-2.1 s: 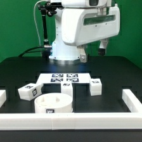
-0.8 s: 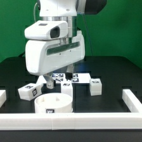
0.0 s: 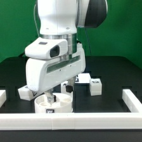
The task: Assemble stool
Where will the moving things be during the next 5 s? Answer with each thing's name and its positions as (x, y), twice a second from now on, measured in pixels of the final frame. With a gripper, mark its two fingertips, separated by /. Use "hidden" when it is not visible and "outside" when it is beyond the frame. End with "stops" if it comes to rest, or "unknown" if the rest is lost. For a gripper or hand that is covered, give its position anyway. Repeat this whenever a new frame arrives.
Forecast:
round white stool seat: (54, 105) (54, 105) (53, 105) (53, 105) (52, 106) (56, 108) (60, 108) (80, 108) (101, 108) (113, 107) (112, 107)
gripper: (53, 101)/(67, 93) (55, 102)/(69, 93) (58, 104)/(72, 95) (61, 107)/(74, 97) (65, 104)/(70, 101) (67, 103)/(68, 102) (67, 103)/(68, 102) (90, 102)/(91, 101) (114, 100)/(115, 100) (121, 101)/(122, 101) (113, 101)/(121, 95)

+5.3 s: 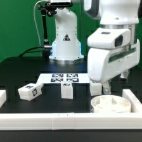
gripper: (109, 92)/(121, 85) (89, 82)/(103, 77) (88, 84)/(105, 79) (83, 88)/(104, 85) (84, 87)/(106, 86) (84, 86)/(105, 84) (84, 84)/(105, 83) (85, 87)/(105, 85) (86, 91)/(106, 89) (91, 91)/(101, 90) (92, 88)/(102, 87)

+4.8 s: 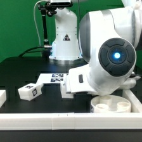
white stool leg with tags: hidden (99, 77) (101, 78) (105, 76) (110, 74) (118, 74) (120, 79) (124, 82) (128, 85) (126, 86) (127, 87)
gripper: (91, 90)/(101, 89) (94, 80)/(105, 79) (96, 83)/(107, 82) (100, 74)/(112, 72) (102, 74)/(115, 72) (112, 69)/(126, 67) (116, 71)/(130, 70) (117, 76)/(131, 74) (123, 78)/(137, 76) (120, 79)/(134, 77) (120, 80)/(133, 78)

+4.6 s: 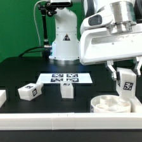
white stool leg with tags: (126, 86) (127, 87) (127, 89) (126, 90) (122, 91) stops
gripper: (119, 79)/(133, 77) (121, 80)/(134, 78) (122, 83)/(135, 81) (120, 83)/(133, 82) (114, 83)/(139, 80) (113, 79)/(140, 75) (112, 81)/(138, 78) (111, 85)/(136, 81) (111, 83)/(136, 78) (111, 85)/(134, 78) (115, 86)/(128, 77)

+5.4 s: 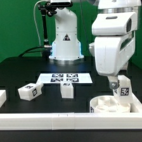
round white stool seat: (110, 107) (110, 107) (110, 107) (110, 107) (110, 107) (107, 107) (107, 107) (108, 107) (110, 106) (112, 105) (112, 105)
white stool leg with tags: (122, 91) (122, 91) (122, 91) (122, 91) (122, 91) (119, 91) (119, 91) (120, 91) (123, 91) (125, 91) (125, 91)
gripper: (115, 87)/(122, 77) (119, 88)/(113, 78) (126, 87)/(115, 78) (128, 87)/(119, 80) (125, 86)/(120, 81) (120, 87)/(120, 82) (117, 86)/(123, 82) (115, 86)/(125, 83) (115, 85)/(129, 83) (118, 84)/(132, 84) (118, 83)/(132, 85)

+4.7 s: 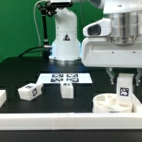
white stool leg with tags: (125, 91) (125, 91) (127, 92) (129, 93) (130, 93) stops
gripper: (118, 84)/(132, 84) (119, 83)/(132, 85) (121, 83)/(131, 86) (126, 83)/(132, 87) (129, 83)/(131, 88) (133, 77)/outside (135, 75)/outside (131, 77)/outside (127, 77)/outside (126, 79)/outside (131, 82)/outside

